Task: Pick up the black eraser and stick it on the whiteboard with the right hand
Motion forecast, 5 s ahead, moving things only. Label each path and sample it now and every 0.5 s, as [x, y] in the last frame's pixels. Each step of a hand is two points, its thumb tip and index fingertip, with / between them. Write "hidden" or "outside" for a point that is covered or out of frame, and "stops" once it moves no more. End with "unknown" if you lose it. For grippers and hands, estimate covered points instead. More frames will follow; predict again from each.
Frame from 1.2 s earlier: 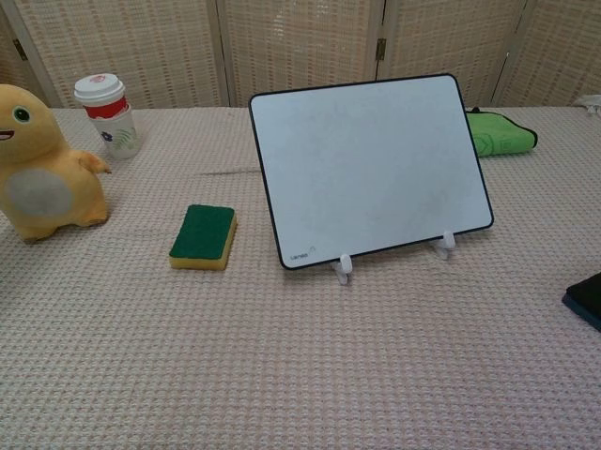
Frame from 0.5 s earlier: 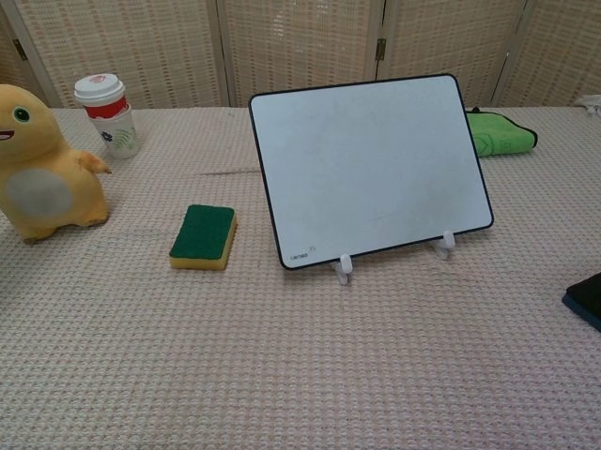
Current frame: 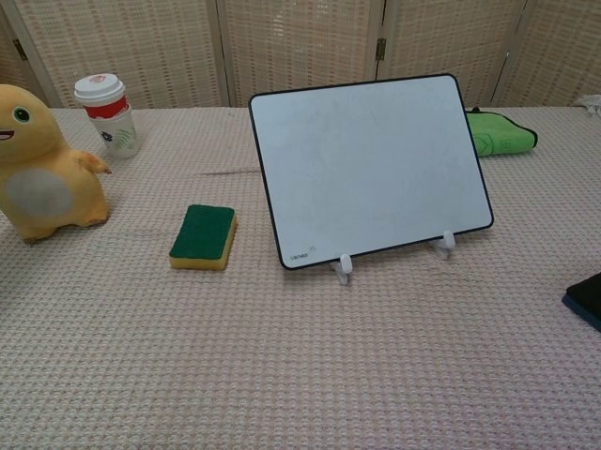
black eraser: [599, 301] [599, 301] [599, 301] [599, 301] [599, 301] [581, 254] [505, 204] [445, 170] [410, 163] [396, 164] [395, 164]
right robot hand: outside outside outside [599, 319]/[596, 263] [599, 317]/[599, 266] [599, 272]/[576, 227] [526, 222]/[502, 177] [464, 189]/[446, 144] [429, 183]/[413, 138] [414, 185]/[393, 114] [436, 198]/[409, 101]

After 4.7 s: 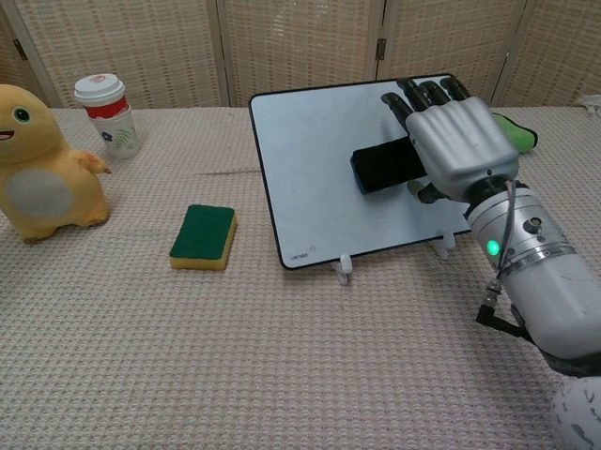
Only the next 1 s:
right robot hand: [412, 187]/[387, 98] [452, 206]/[424, 104] outside

